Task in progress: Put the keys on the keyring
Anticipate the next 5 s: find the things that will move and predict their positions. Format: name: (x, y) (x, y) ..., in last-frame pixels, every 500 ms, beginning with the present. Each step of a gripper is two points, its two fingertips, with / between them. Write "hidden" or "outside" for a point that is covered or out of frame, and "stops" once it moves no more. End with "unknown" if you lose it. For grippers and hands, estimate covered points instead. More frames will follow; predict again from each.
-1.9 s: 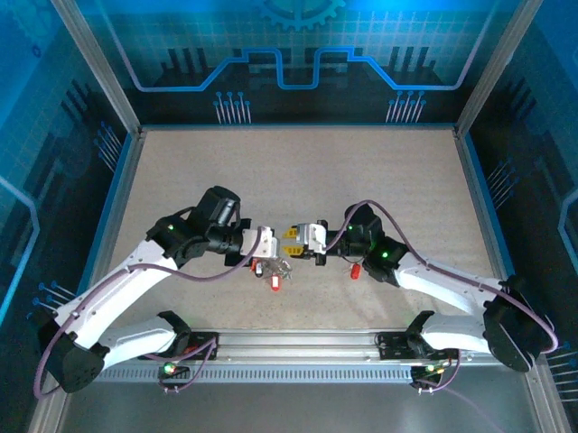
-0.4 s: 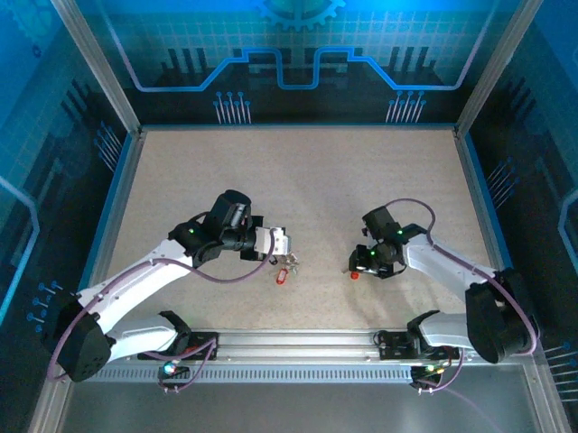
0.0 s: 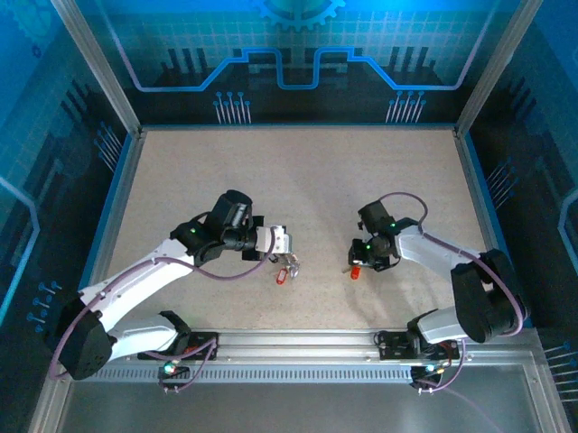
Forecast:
metal keyring plate with tagged keys: (286, 254) (286, 253) (286, 249) (288, 247) (290, 244) (291, 242) (294, 242) (298, 241) (301, 241) stops
key with red tag: (353, 271) (353, 270) (320, 255) (314, 250) (308, 245) (306, 238) (304, 232) (307, 230) (311, 229) stops
robot's left gripper: (282, 240)/(282, 241) (283, 240)/(283, 241) (285, 235)/(285, 235) (287, 233)/(287, 234) (289, 228)/(289, 228) (292, 227)/(292, 227) (295, 229)/(295, 230) (297, 226)/(297, 227) (301, 227)/(302, 227) stops
robot's right gripper: (353, 262)/(360, 263) (356, 259)/(356, 259) (324, 246)/(324, 246) (304, 236)/(304, 236) (298, 233)/(298, 232) (301, 225)/(301, 225) (303, 221)/(304, 221) (310, 222)/(310, 221) stops

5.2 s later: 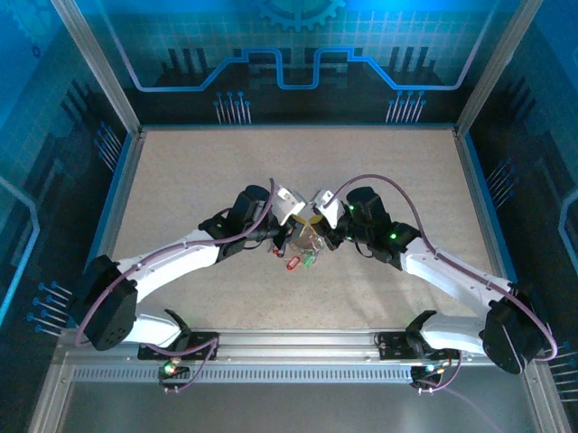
metal keyring plate with tagged keys: (305, 238) (305, 238) (305, 238) (307, 237) (318, 237) (320, 235) (320, 235) (320, 235) (320, 235) (320, 235) (293, 256)
key with red tag: (313, 230) (313, 230) (316, 230) (322, 231) (319, 223) hidden (400, 242) (388, 259) stops
robot's left gripper: (305, 224)/(305, 225) (305, 224)/(305, 225) (305, 223)/(306, 224) (306, 222)/(307, 223) (307, 225)/(307, 225) (308, 219)/(317, 233) (320, 212)/(327, 225) (292, 202)/(305, 213) (263, 194)/(279, 201) (253, 208)/(270, 211) (243, 214)/(261, 214)
robot's right gripper: (312, 221)/(312, 221) (311, 222)/(311, 221) (313, 220)/(313, 220) (316, 216)/(316, 216) (328, 210)/(328, 210) (381, 208)/(382, 209) (401, 237)/(401, 237) (390, 249)/(399, 254) (354, 212)/(363, 211) (346, 218)/(354, 211) (316, 262)/(321, 255)

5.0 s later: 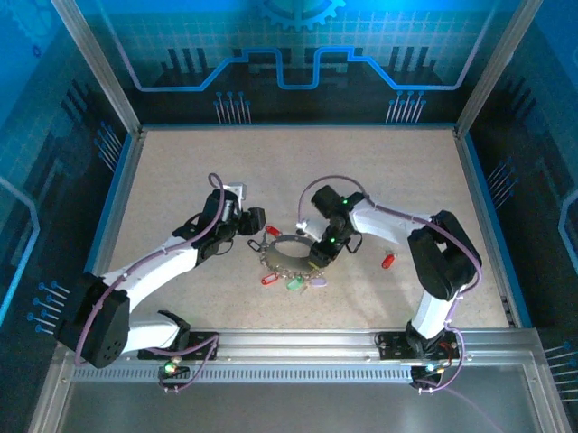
metal keyring plate with tagged keys: (293, 256) (293, 256) (292, 257) (287, 259) (278, 265) (275, 267) (272, 269) stops
robot's left gripper: (243, 214)/(261, 214) (256, 219)/(272, 219) (267, 228)/(280, 229) (274, 224)/(287, 224) (281, 222)/(293, 222) (275, 233)/(287, 233) (274, 236)/(286, 237) (272, 255)/(284, 253) (281, 262)/(291, 259) stops
robot's right gripper: (315, 263)/(320, 256) (317, 245)/(323, 239) (318, 253)/(325, 250) (300, 264)/(308, 261) (309, 262)/(316, 261) (299, 279)/(304, 276) (300, 271)/(306, 267) (295, 280)/(301, 277) (294, 280)/(298, 279) (294, 283)/(298, 282) (296, 287)/(299, 287)

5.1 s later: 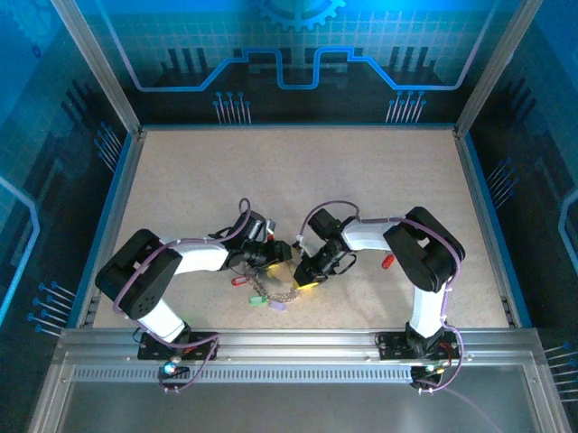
metal keyring plate with tagged keys: (272, 272) (271, 272) (267, 270) (271, 258) (283, 247) (290, 250) stops
robot's left gripper: (281, 261)/(291, 258) (281, 261)/(291, 256) (283, 260)/(293, 255) (279, 245)/(290, 243) (269, 230)/(279, 243) (276, 244)/(282, 259) (267, 246)/(276, 258) (262, 243)/(273, 253) (266, 245)/(277, 256) (268, 247)/(278, 258) (271, 249)/(279, 262)
robot's right gripper: (296, 287)/(299, 287) (294, 286)/(296, 286) (291, 275)/(291, 275) (292, 262)/(292, 262) (297, 256)/(297, 256) (297, 249)/(297, 249) (311, 274)/(316, 273) (306, 276)/(311, 276) (301, 271)/(305, 271) stops

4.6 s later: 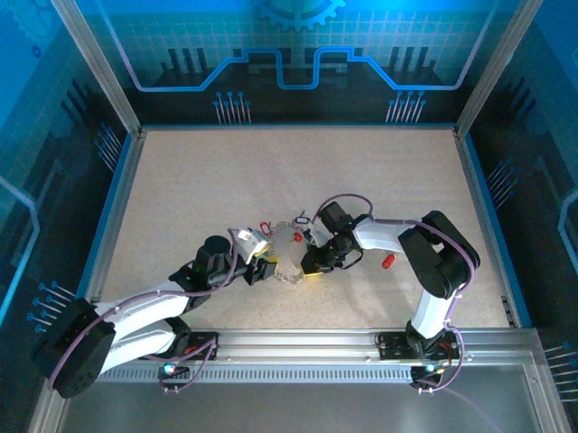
metal keyring plate with tagged keys: (291, 251) (290, 249) (293, 248) (300, 246) (303, 243) (306, 240) (309, 239) (313, 238) (311, 246) (307, 256) (303, 258)
robot's left gripper: (268, 247)/(278, 259) (275, 254)/(282, 267) (284, 262)/(287, 278) (285, 245)/(290, 257) (288, 233)/(294, 244) (295, 227)/(299, 235) (295, 223)/(298, 229) (298, 223)/(299, 224) (287, 218)/(287, 218) (293, 225)/(294, 226) (296, 237)/(296, 238)
robot's right gripper: (303, 273)/(306, 273) (300, 272)/(300, 272) (298, 245)/(299, 246) (297, 232)/(297, 232) (300, 227)/(300, 227) (301, 225)/(301, 225) (300, 224)/(301, 225) (303, 223)/(303, 223) (324, 196)/(331, 198) (321, 217)/(323, 209) (309, 237)/(309, 225)

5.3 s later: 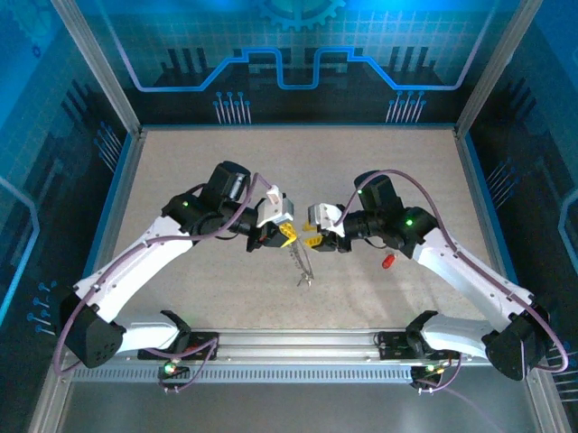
robot's left gripper: (295, 238)/(295, 238) (296, 242)/(296, 242) (295, 241)/(295, 242) (286, 237)/(287, 246) (286, 235)/(287, 241) (290, 231)/(290, 238) (285, 236)/(286, 245) (287, 231)/(290, 241) (292, 233)/(293, 241) (295, 234)/(295, 235) (288, 234)/(288, 235)
robot's right gripper: (305, 241)/(305, 231) (303, 243)/(302, 233) (299, 240)/(299, 240) (298, 239)/(298, 239) (297, 229)/(297, 229) (297, 230)/(297, 230) (298, 229)/(298, 229) (299, 229)/(299, 229) (299, 231)/(299, 231) (300, 233)/(300, 233) (304, 248)/(304, 240)

